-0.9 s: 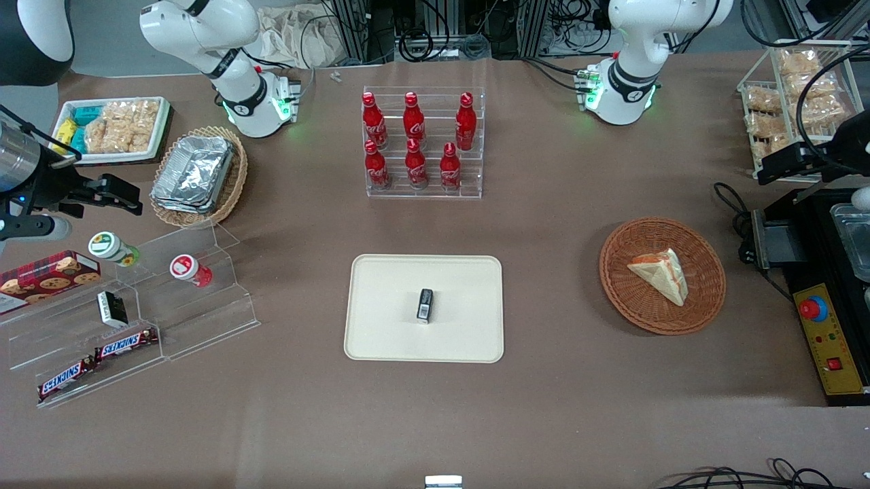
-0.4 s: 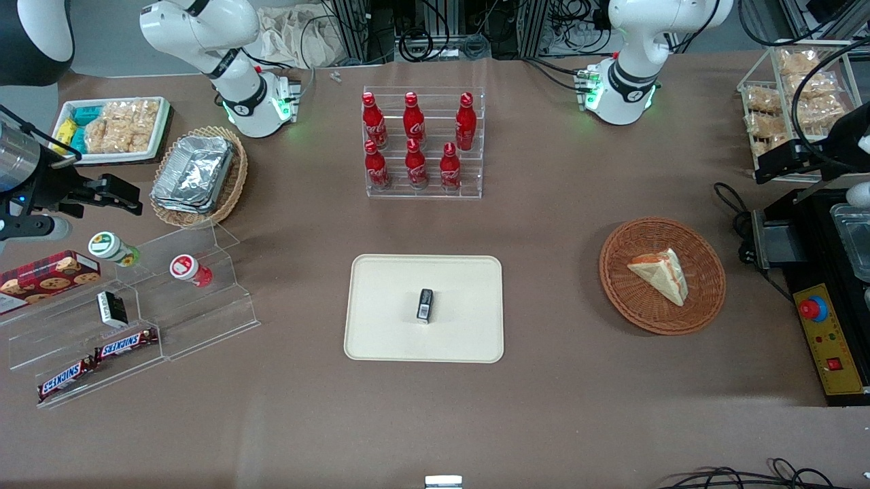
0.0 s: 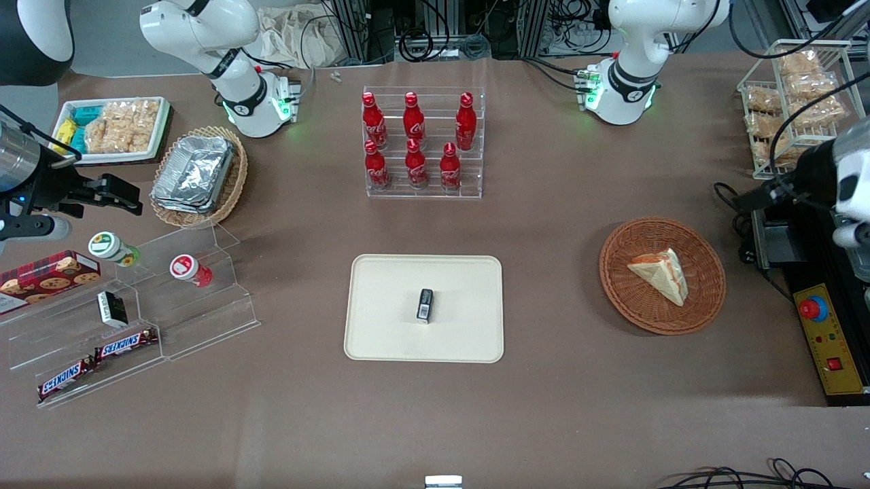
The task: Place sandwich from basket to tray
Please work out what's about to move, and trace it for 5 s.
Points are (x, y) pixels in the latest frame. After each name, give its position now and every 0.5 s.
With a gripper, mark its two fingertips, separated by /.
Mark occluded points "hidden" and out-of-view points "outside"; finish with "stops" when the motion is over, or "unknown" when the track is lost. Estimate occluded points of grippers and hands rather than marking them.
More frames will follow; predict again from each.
triangular wrapped sandwich: (662, 274) (662, 274) (662, 274) (663, 272) (666, 256) (548, 280) (488, 304) stops
gripper: (742, 211)/(786, 188) (692, 262)/(716, 231) (668, 275)/(685, 246) (662, 280)/(674, 259) (666, 258)/(676, 249) (538, 265)/(547, 264) (486, 289)/(494, 290) (483, 300)/(498, 301) (495, 317)/(536, 315) (590, 283)/(637, 277) (704, 213)/(759, 205)

